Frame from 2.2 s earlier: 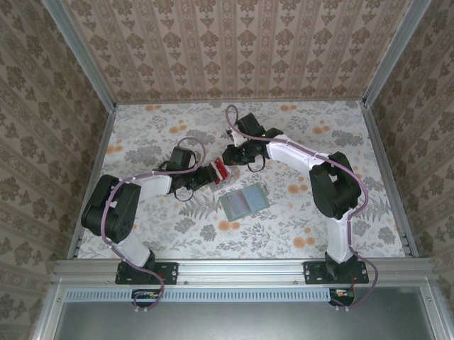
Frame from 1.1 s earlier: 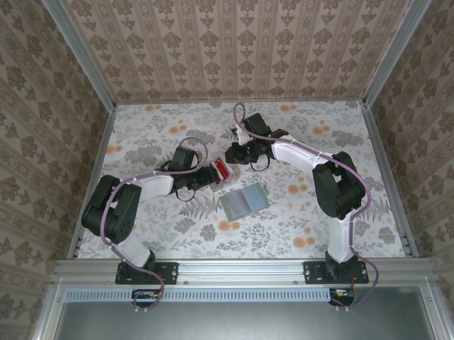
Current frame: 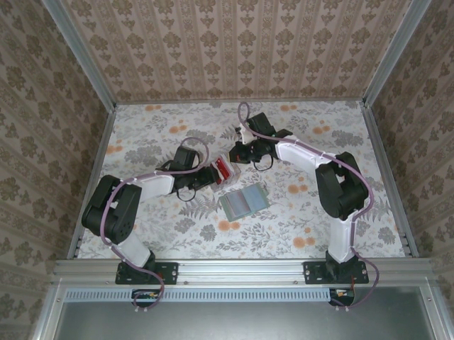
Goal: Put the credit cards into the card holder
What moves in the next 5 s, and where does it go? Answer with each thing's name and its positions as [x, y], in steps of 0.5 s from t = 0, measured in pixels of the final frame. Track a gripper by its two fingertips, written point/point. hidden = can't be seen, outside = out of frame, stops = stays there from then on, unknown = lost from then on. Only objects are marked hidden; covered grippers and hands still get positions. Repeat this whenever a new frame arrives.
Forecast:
white patterned credit card: [228, 164] [230, 162] [233, 157] [232, 148] [231, 142] [230, 145] [231, 149] [232, 151] [234, 152] [240, 167] [248, 192]
robot's left gripper: [209, 182]/[217, 178] [209, 182]/[218, 178] [207, 179]/[217, 175] [211, 157]/[220, 153] [222, 148]/[227, 144] [226, 146]/[226, 145] [229, 149]/[229, 149] [230, 150]/[230, 150] [231, 152]/[231, 152] [227, 158]/[231, 156] [216, 196]/[221, 194]
robot's right gripper: [229, 160]/[229, 160] [233, 159]/[233, 159] [238, 152]/[238, 152] [242, 145]/[242, 145] [237, 140]/[237, 140] [237, 146]/[237, 146] [240, 151]/[244, 154] [241, 149]/[244, 152] [237, 150]/[239, 153] [240, 158]/[240, 158] [253, 191]/[253, 191]

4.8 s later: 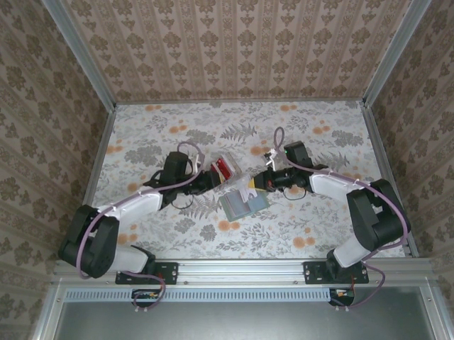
white patterned credit card: [247, 189] [250, 195] [248, 197] [246, 199] [243, 200] [241, 201] [242, 203] [243, 204] [244, 205] [244, 205] [246, 216]
robot's left gripper: [217, 183]/[222, 180] [217, 202]/[222, 200] [219, 205]/[225, 203] [221, 205]/[226, 203] [223, 204]/[228, 202] [228, 202]/[229, 201] [228, 205]/[231, 204] [229, 187]/[235, 186] [236, 191]/[242, 192] [233, 189]/[239, 189] [229, 208]/[232, 208]
robot's right gripper: [250, 185]/[250, 185] [253, 192]/[253, 192] [251, 192]/[251, 192] [249, 196]/[249, 196] [247, 200]/[247, 200] [241, 201]/[242, 201] [245, 201]/[252, 201] [261, 213]/[265, 213] [263, 217]/[267, 217] [264, 215]/[267, 216] [263, 205]/[266, 206]

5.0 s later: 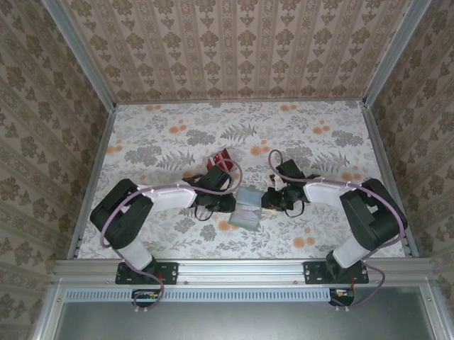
robot's left gripper: [229, 207]/[232, 208] [233, 223]/[237, 224] [235, 219]/[243, 220] [199, 181]/[211, 178] [195, 181]/[204, 176] [203, 176]/[212, 171] [205, 175]/[213, 170] [206, 176]/[214, 171] stops
robot's right gripper: [263, 205]/[266, 206] [245, 194]/[248, 195] [237, 190]/[241, 190] [239, 164]/[247, 163] [229, 156]/[237, 156] [223, 156]/[231, 156] [218, 159]/[227, 159] [218, 160]/[226, 160] [218, 157]/[225, 157] [221, 158]/[224, 157] [222, 160]/[227, 159]

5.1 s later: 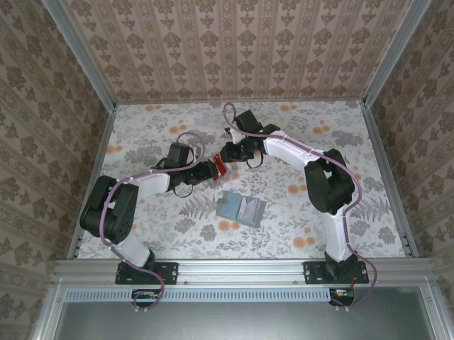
orange card with black stripe: hidden [226, 162] [226, 161] [232, 160] [243, 161] [251, 206] [249, 208] [245, 205] [242, 203] [237, 203] [231, 203]
robot's left gripper: [208, 176]/[217, 171] [209, 176]/[217, 171] [209, 176]/[217, 171] [208, 175]/[217, 171] [212, 180]/[221, 178] [211, 204]/[221, 202] [215, 205]/[224, 204] [217, 205]/[224, 204] stops
robot's right gripper: [222, 160]/[228, 160] [225, 160]/[227, 160] [225, 159]/[227, 158] [233, 154]/[233, 154] [248, 158]/[248, 158] [256, 203]/[256, 203] [255, 206]/[255, 206] [251, 206]/[251, 206] [248, 202]/[248, 202] [245, 202]/[245, 202] [238, 202]/[238, 202]

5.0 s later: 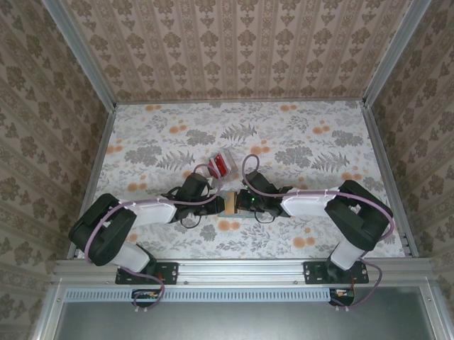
teal card holder wallet: [240, 204] [239, 204] [240, 204] [245, 203] [246, 203] [247, 203] [249, 203] [250, 203] [250, 202] [248, 202] [245, 202]
robot's left gripper: [221, 206]/[224, 206] [220, 205]/[224, 205] [214, 198]/[225, 197] [218, 203]/[230, 204] [223, 198]/[236, 200] [221, 199]/[235, 203] [225, 201]/[231, 203] [229, 194]/[229, 194] [227, 196]/[227, 196] [224, 199]/[224, 199] [221, 199]/[221, 199]
robot's right gripper: [238, 202]/[238, 202] [233, 201]/[238, 202] [239, 202]/[245, 202] [246, 200]/[253, 200] [247, 200]/[253, 201] [246, 200]/[252, 201] [247, 201]/[253, 201] [251, 198]/[257, 199] [253, 196]/[260, 197] [230, 207]/[240, 206] [227, 207]/[241, 205]

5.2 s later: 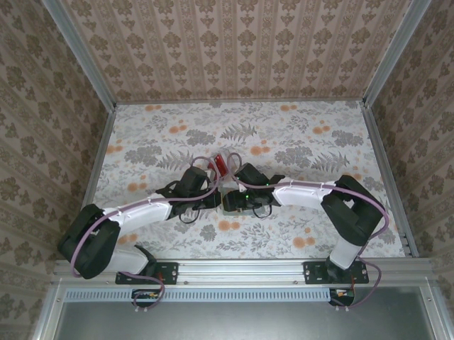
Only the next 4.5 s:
orange card with black stripe: [229, 201] [227, 202] [225, 201] [224, 200] [222, 198] [221, 197] stops
teal card holder wallet: [243, 202] [241, 202] [238, 202] [237, 201] [235, 199] [234, 198] stops
robot's left gripper: [220, 199]/[220, 199] [218, 201]/[218, 201] [217, 197]/[217, 197] [217, 195]/[217, 195] [216, 193]/[216, 193] stops
robot's right gripper: [226, 207]/[240, 205] [225, 208]/[237, 206] [223, 208]/[230, 206] [227, 207]/[229, 207] [228, 206]/[230, 206] [222, 201]/[228, 201] [220, 202]/[228, 202] [219, 204]/[227, 204] [221, 204]/[227, 204] [222, 201]/[229, 200]

